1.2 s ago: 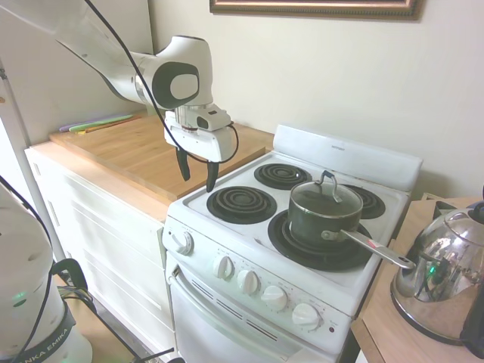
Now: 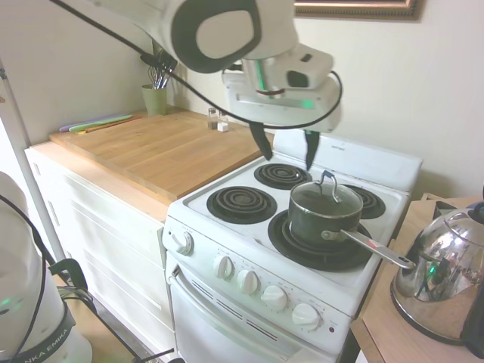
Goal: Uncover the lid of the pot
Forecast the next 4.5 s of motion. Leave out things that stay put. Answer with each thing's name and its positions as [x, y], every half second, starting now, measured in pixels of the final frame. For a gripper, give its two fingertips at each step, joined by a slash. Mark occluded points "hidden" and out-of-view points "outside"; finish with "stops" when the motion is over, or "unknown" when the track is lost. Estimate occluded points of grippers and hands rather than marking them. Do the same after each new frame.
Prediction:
glass pot lid with metal handle: [326, 198] [326, 198] [326, 198] [326, 198] [327, 197] [329, 197] [280, 169] [231, 142] [221, 142] [222, 152]
robot gripper: [269, 160]/[308, 169] [292, 169]/[329, 175] [314, 178]/[350, 180] [318, 182]/[338, 183] [324, 184]/[336, 185] [330, 186]/[336, 186] [280, 156]/[286, 157] [229, 126]/[235, 127] [217, 128]/[222, 129] [218, 138]/[223, 139]

